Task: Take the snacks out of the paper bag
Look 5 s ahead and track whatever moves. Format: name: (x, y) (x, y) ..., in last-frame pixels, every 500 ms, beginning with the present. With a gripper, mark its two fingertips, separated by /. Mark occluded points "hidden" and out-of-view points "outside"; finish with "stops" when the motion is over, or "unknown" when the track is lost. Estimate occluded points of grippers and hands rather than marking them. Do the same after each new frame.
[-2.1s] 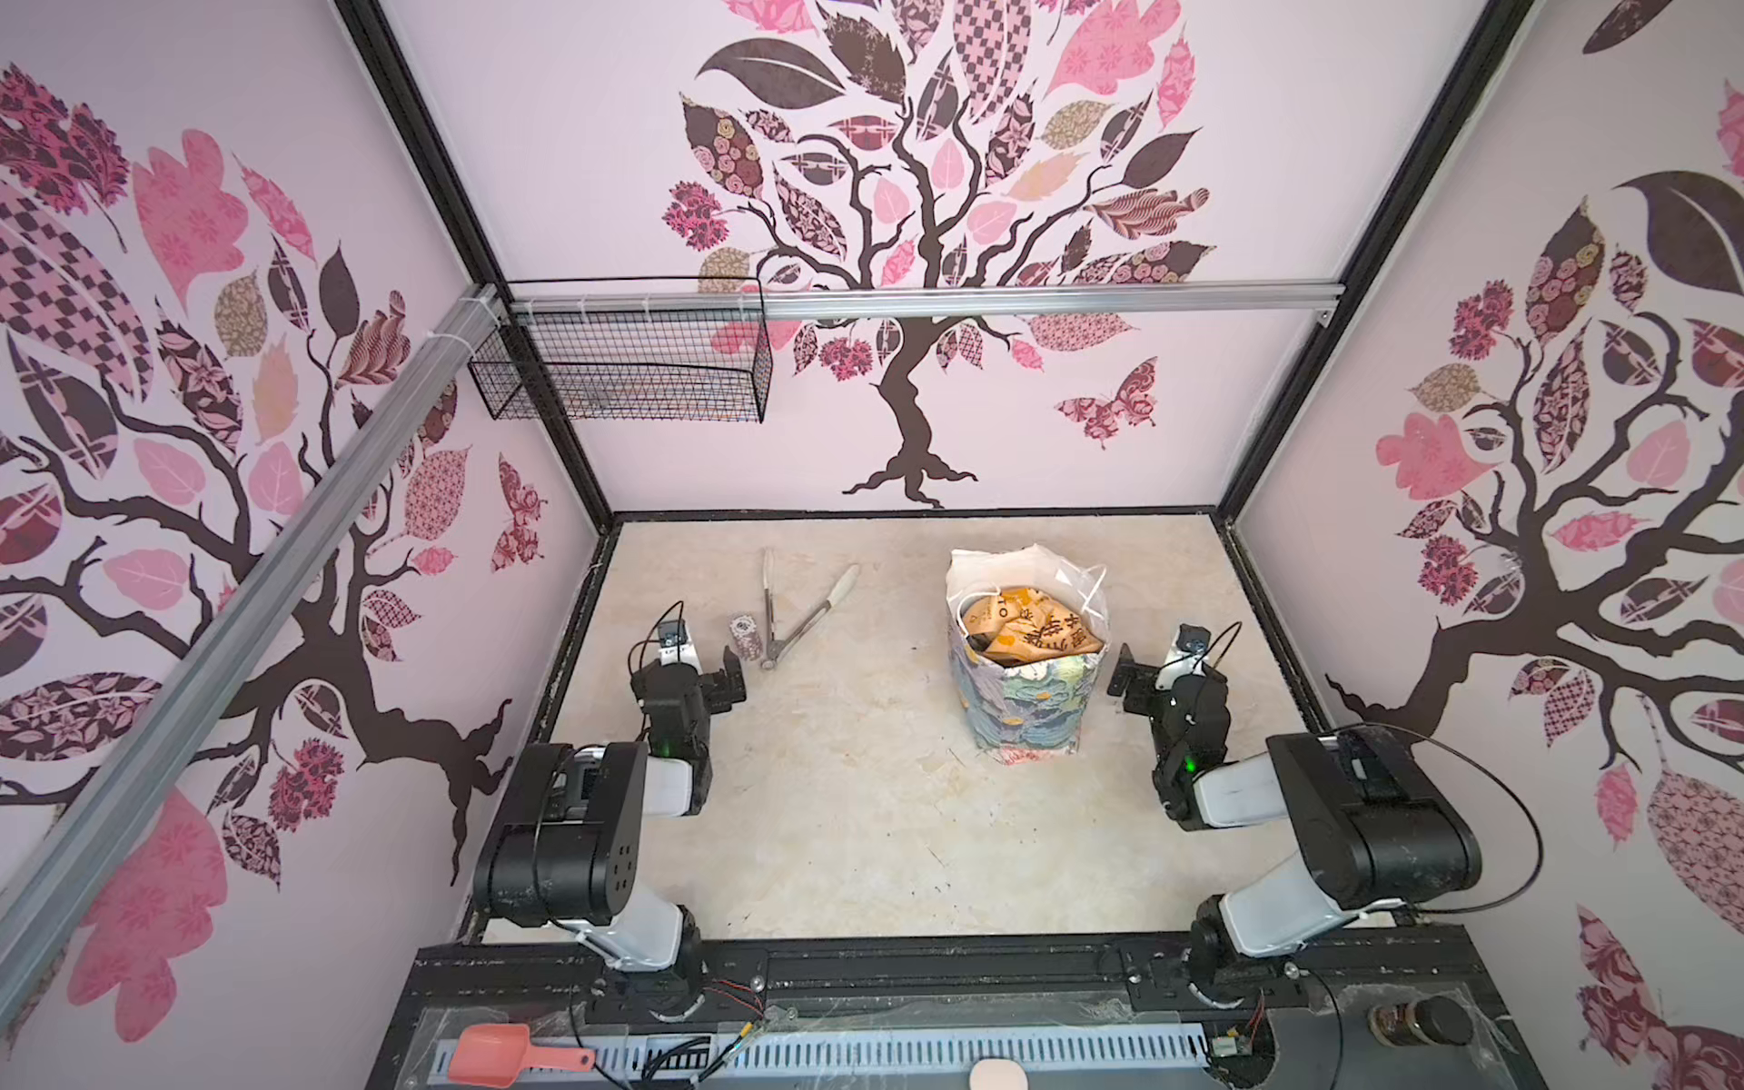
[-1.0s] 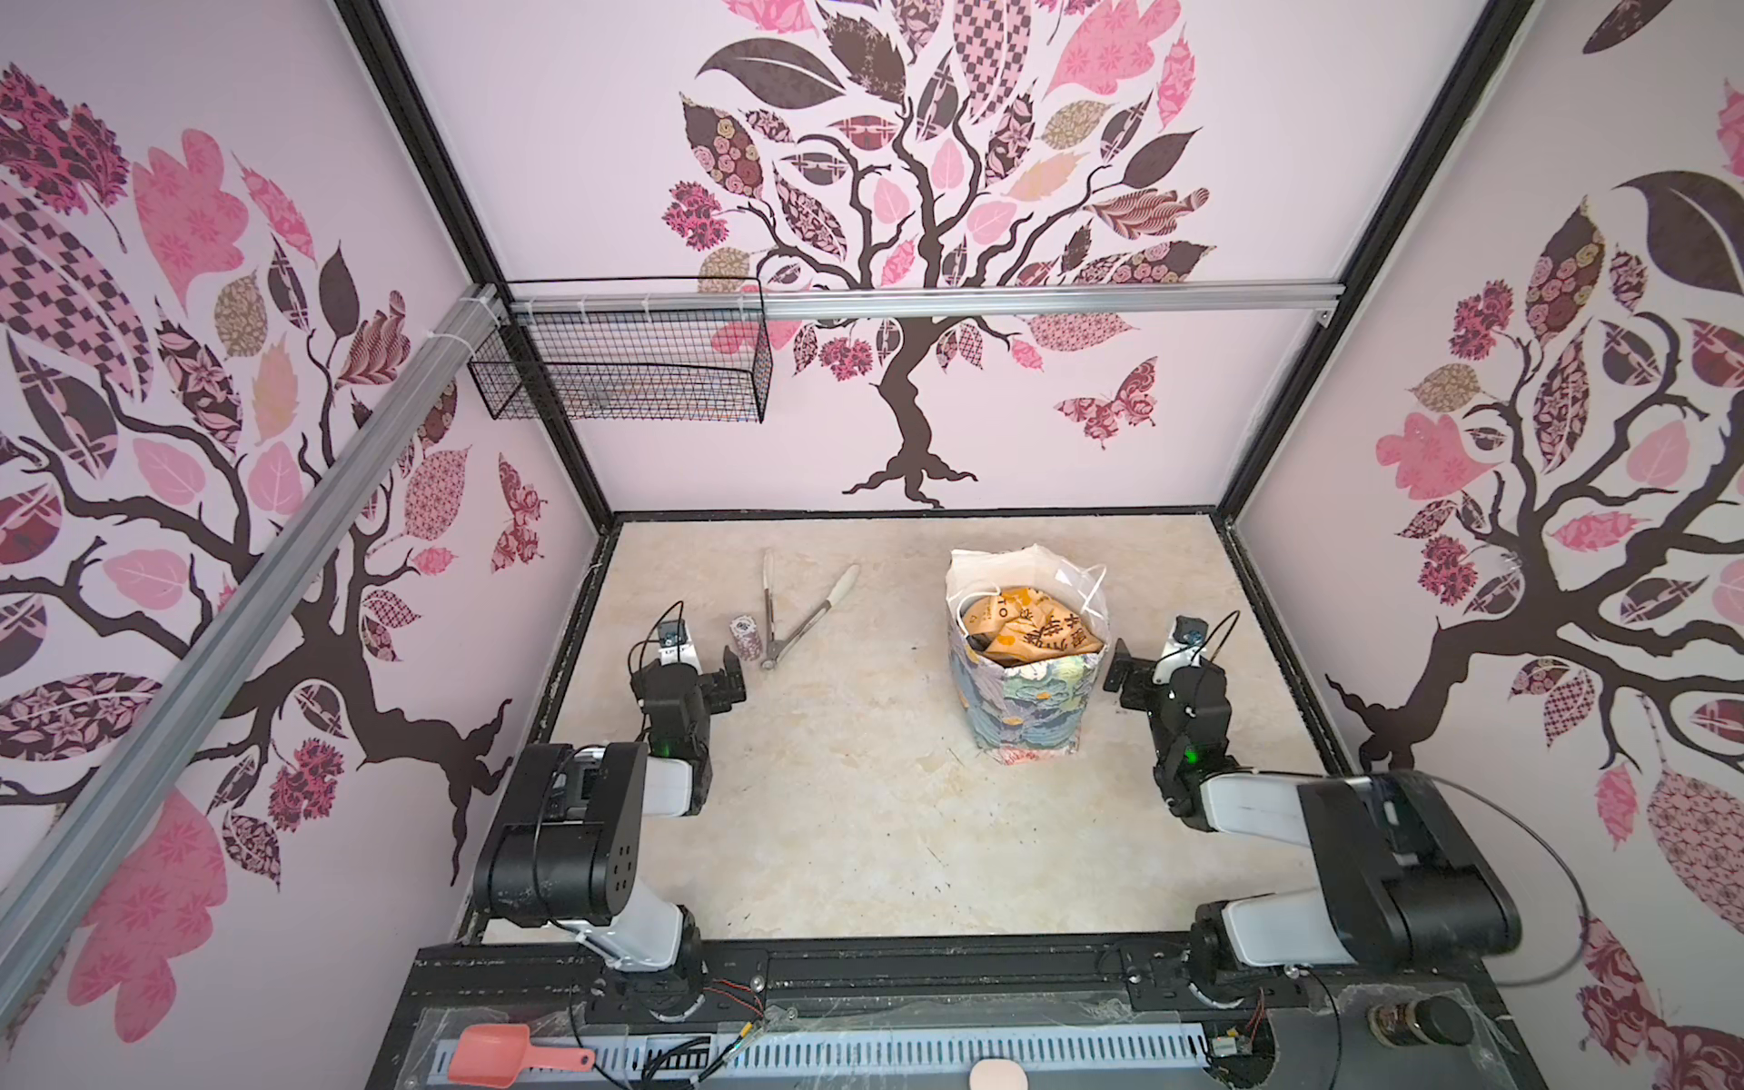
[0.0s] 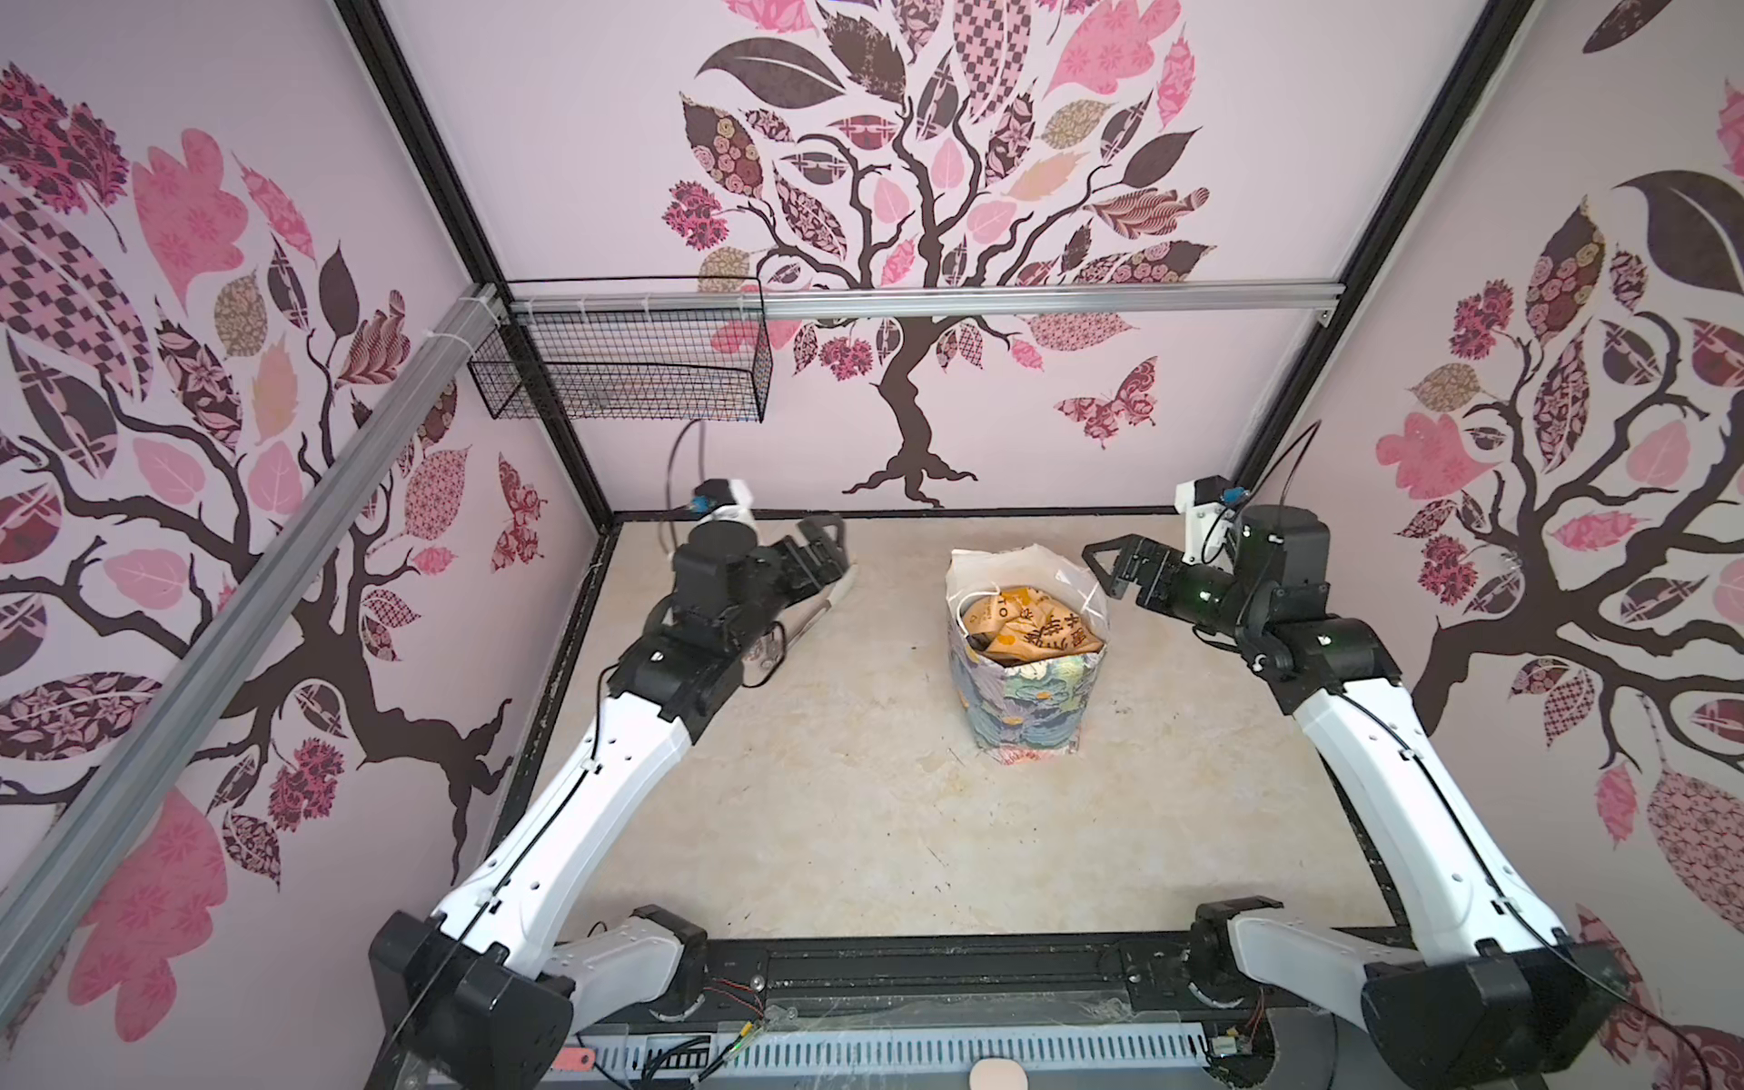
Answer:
patterned paper bag: (1025, 657) (1025, 657) (1025, 657) (1022, 654) (981, 659) (939, 670) (904, 679) stops
tan snack pouch: (1027, 629) (1027, 629) (1027, 629) (1022, 627) (981, 635) (943, 646) (913, 654) stops
robot's left gripper: (779, 552)/(837, 521) (935, 605)/(1010, 618) (932, 606)/(976, 609) (941, 601)/(945, 601) (902, 596)/(904, 595) (848, 614)/(856, 612) (801, 608)/(846, 601) (781, 602)/(832, 633) (778, 646)/(828, 695) stops
robot's right gripper: (1083, 552)/(1133, 570) (1064, 569)/(1126, 580) (1059, 588)/(1097, 590) (1062, 591)/(1071, 591) (1032, 602)/(1038, 604) (975, 602)/(993, 609) (971, 588)/(1007, 595) (939, 534)/(984, 526) (859, 618)/(908, 592) (879, 637)/(919, 608) (879, 640)/(907, 621)

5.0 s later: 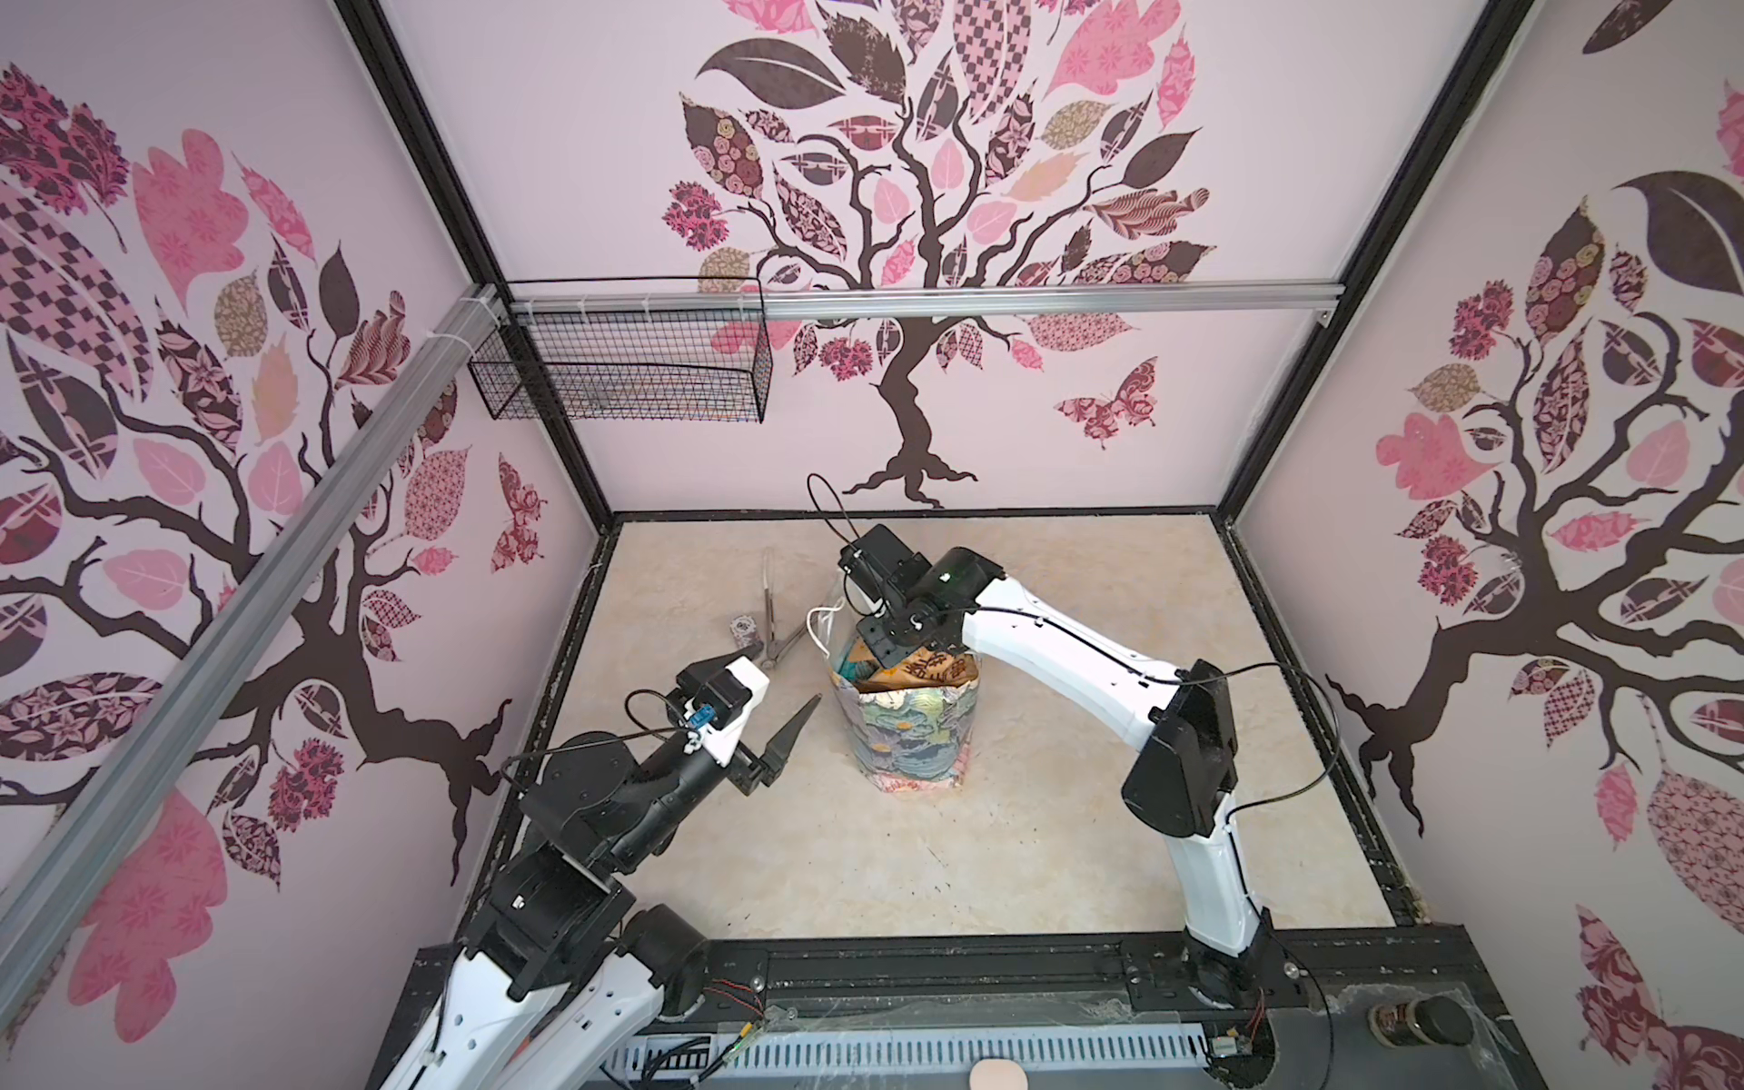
tan snack pouch: (913, 665) (909, 656) (906, 640) (902, 613) (910, 559) (1037, 536) (1085, 607) (1049, 664) (1032, 695) (1039, 703) (1052, 700)
robot's left gripper: (768, 646)/(821, 697) (779, 646)/(828, 692) (783, 645)/(831, 691) (785, 646)/(833, 692) (790, 647)/(837, 693) (810, 652)/(856, 703) (870, 686)/(911, 758) (869, 686)/(912, 763) (854, 674)/(902, 750) (847, 669)/(897, 742) (839, 664)/(892, 736)
robot's right gripper: (879, 640)/(907, 621) (892, 631)/(894, 630) (892, 600)/(894, 598) (892, 572)/(894, 571) (905, 511)/(907, 511) (1044, 469)/(1047, 469) (1100, 561)/(1102, 562) (1049, 632)/(1051, 632) (1024, 672)/(1026, 672) (999, 675)/(1049, 683) (1012, 640)/(1074, 648)

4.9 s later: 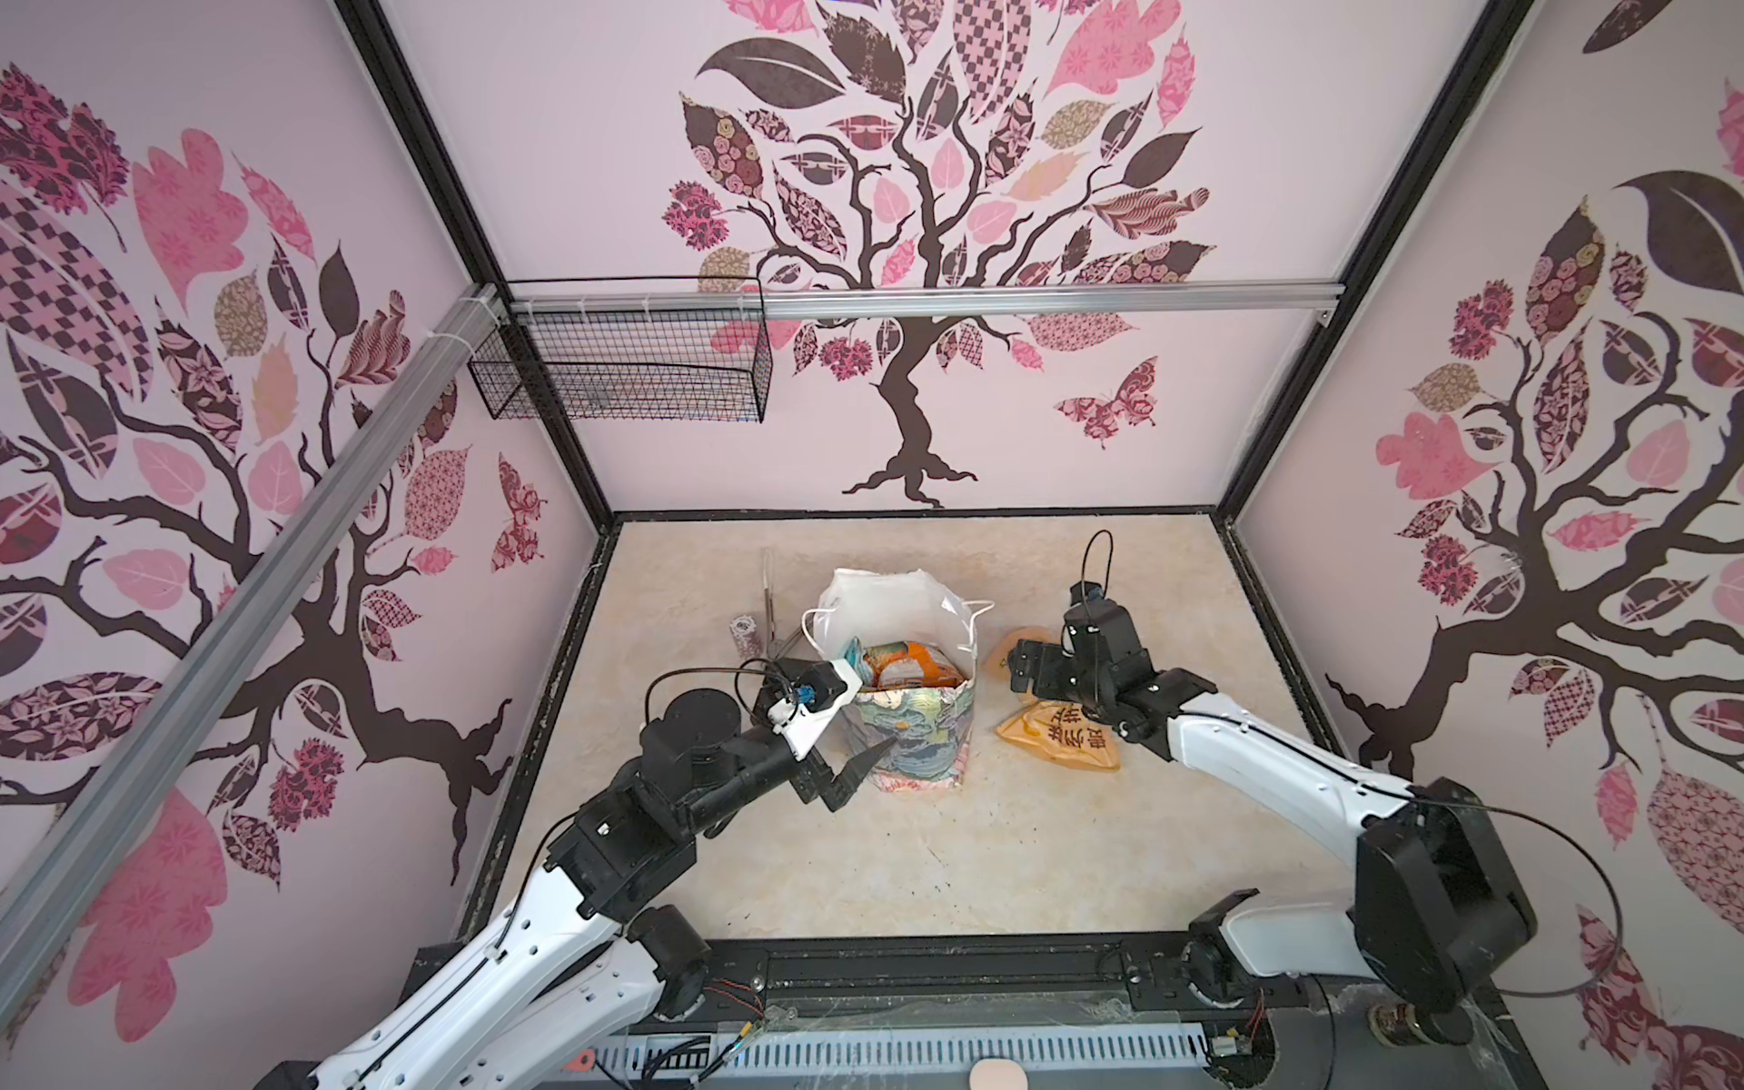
robot's left gripper: (842, 666)/(894, 738) (805, 650)/(868, 716) (762, 637)/(837, 693) stops
robot's right gripper: (1009, 657)/(1071, 665) (1027, 546)/(1084, 552) (904, 531)/(956, 513) (829, 607)/(882, 572) (844, 644)/(897, 609) (862, 672)/(916, 637) (870, 667)/(924, 634) (876, 684)/(928, 649) (880, 694)/(919, 665) (897, 669)/(901, 666) (892, 657)/(896, 654)

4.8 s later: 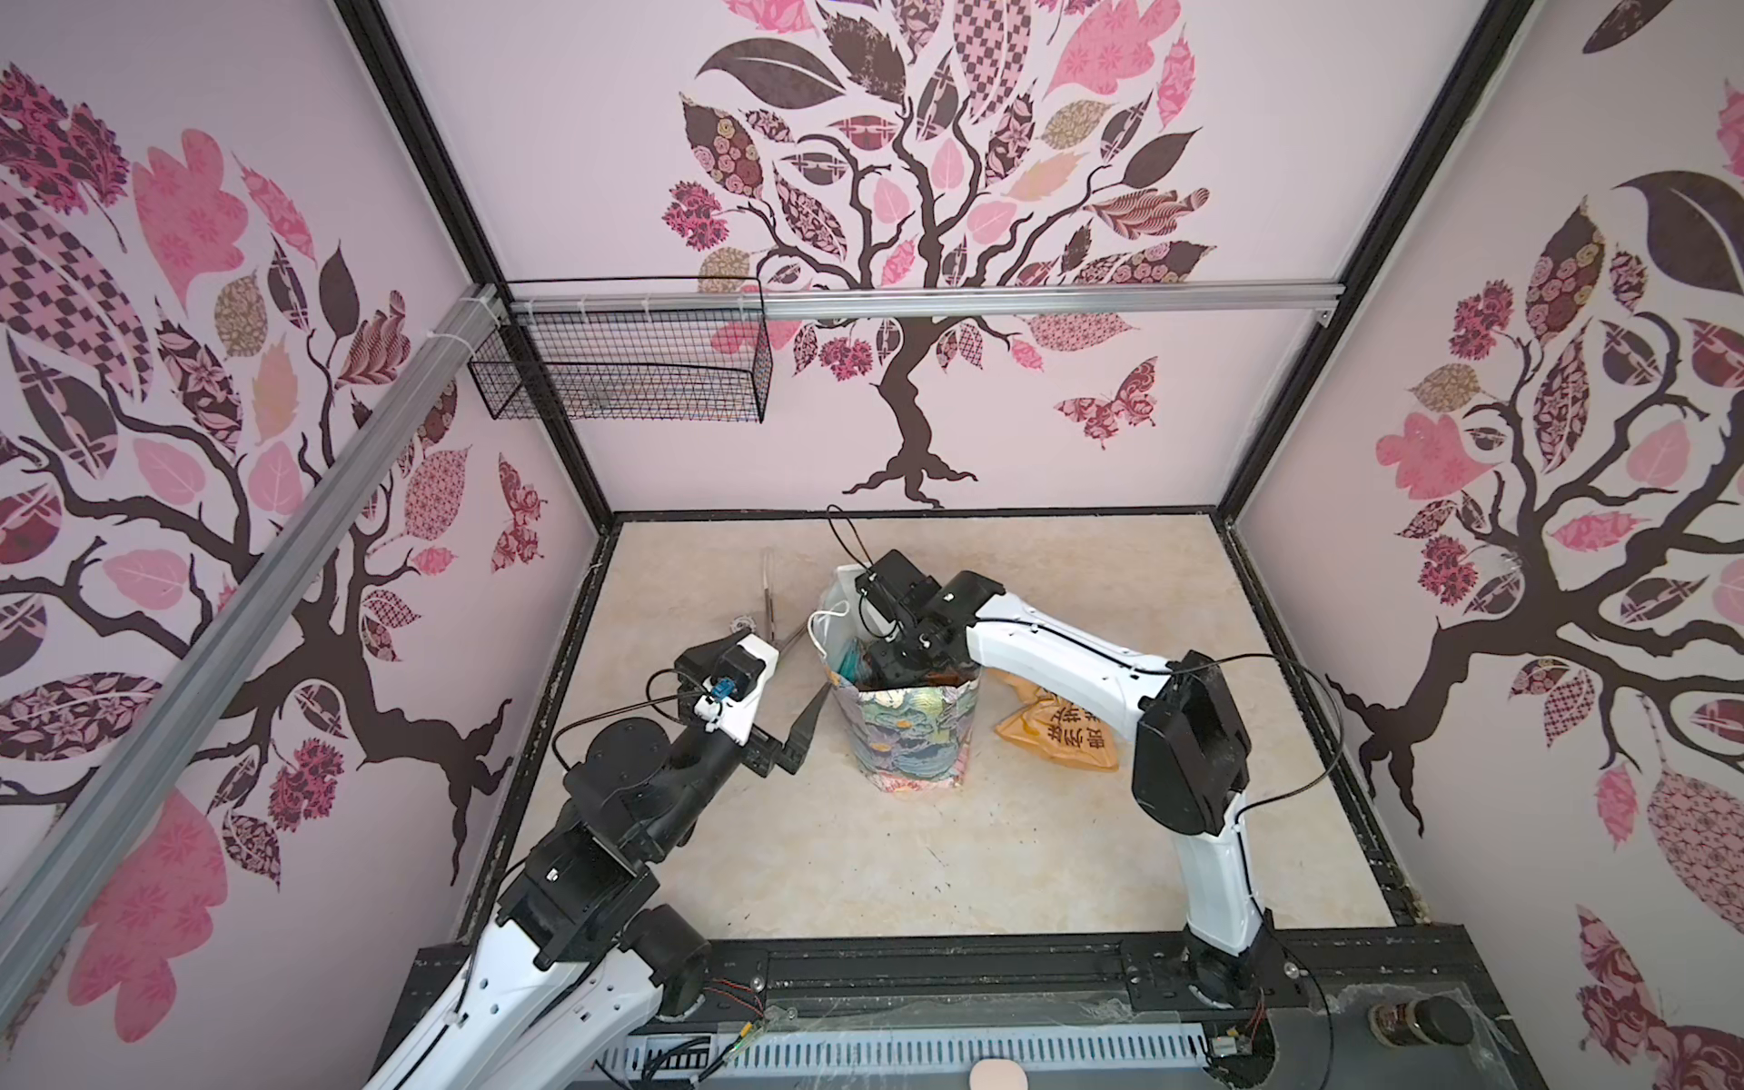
orange snack packet: (910, 670) (905, 654) (894, 623) (894, 604) (892, 579) (908, 544) (983, 542) (1049, 563) (1098, 615) (1121, 664) (1124, 677)
robot's left gripper: (755, 631)/(831, 683) (754, 631)/(830, 683) (754, 631)/(830, 683) (754, 631)/(830, 682) (777, 636)/(846, 695) (799, 645)/(862, 711) (830, 656)/(882, 730) stops
robot's right gripper: (894, 665)/(899, 662) (883, 638)/(888, 635) (872, 607)/(878, 604) (874, 598)/(880, 595) (880, 560)/(886, 557) (898, 534)/(904, 532) (983, 525)/(989, 523) (1057, 562)/(1064, 561) (1095, 605)/(1101, 606) (1130, 651)/(1136, 654) (1113, 667)/(1126, 674)

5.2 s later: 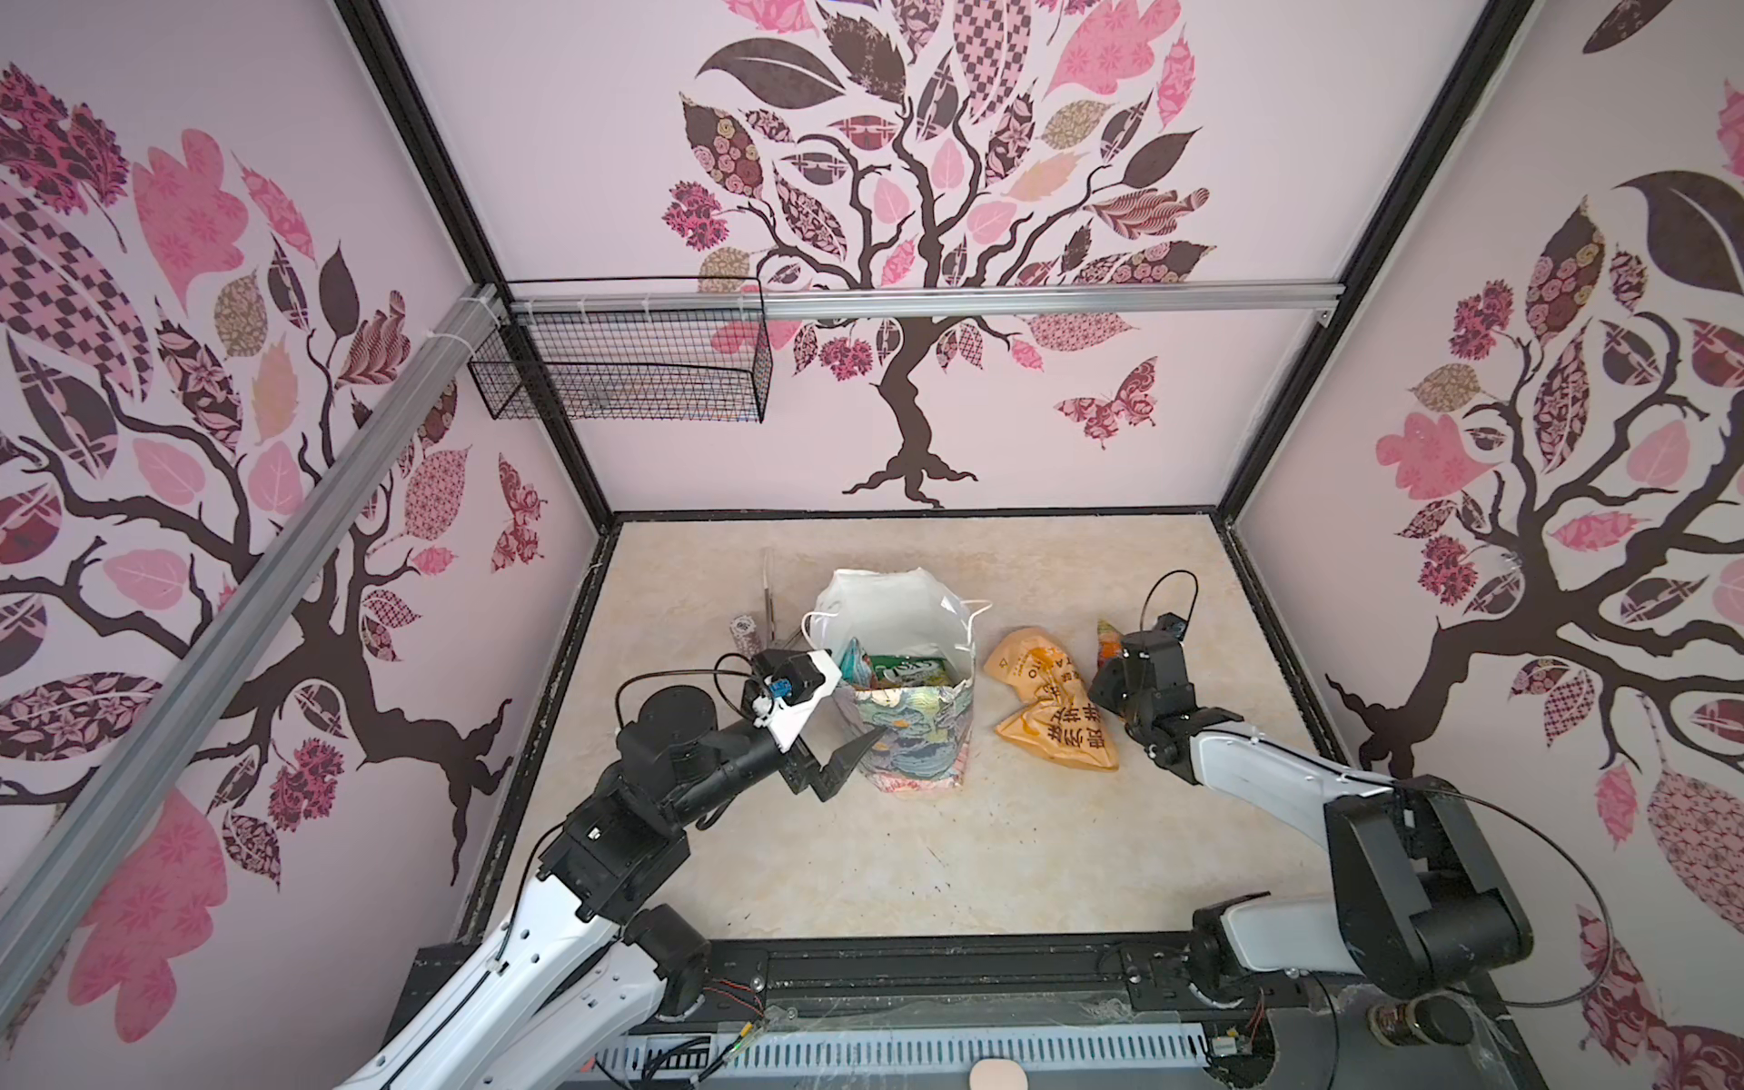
robot's right gripper: (1103, 669)/(1124, 680) (1078, 628)/(1128, 658) (1044, 550)/(1081, 577) (933, 516)/(974, 516) (841, 598)/(898, 572) (851, 641)/(908, 612) (863, 675)/(918, 642) (869, 697)/(922, 660) (870, 707)/(922, 671) (883, 701)/(900, 688) (895, 695)/(896, 694)

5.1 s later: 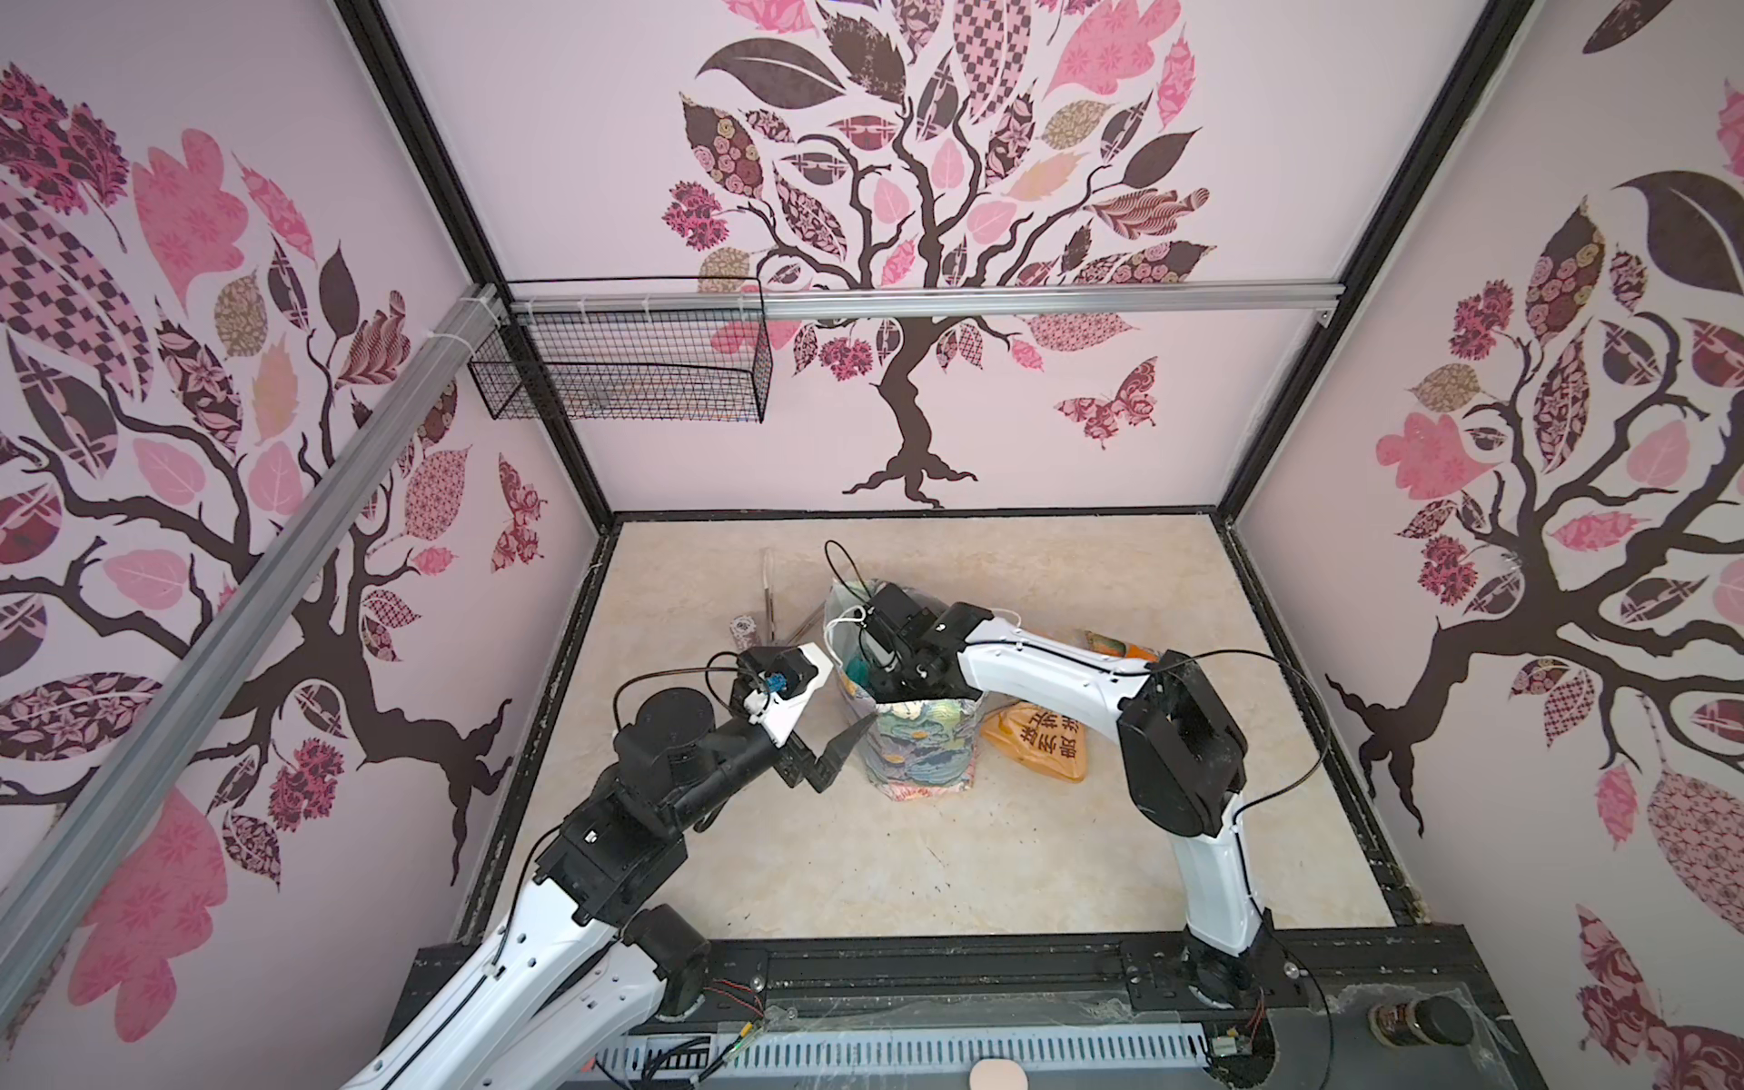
green and yellow snack packet: (910, 687) (911, 680) (912, 673) (910, 658) (907, 649) (916, 672) (918, 679) (918, 683) hidden hidden (918, 684)
robot's right gripper: (895, 695)/(896, 694) (894, 676)/(896, 675) (891, 657)/(893, 656) (884, 615)/(886, 614) (886, 605)/(888, 604) (874, 614)/(889, 606) (859, 643)/(896, 622) (862, 680)/(912, 649) (871, 696)/(915, 665) (889, 686)/(900, 679) (885, 668)/(897, 661)

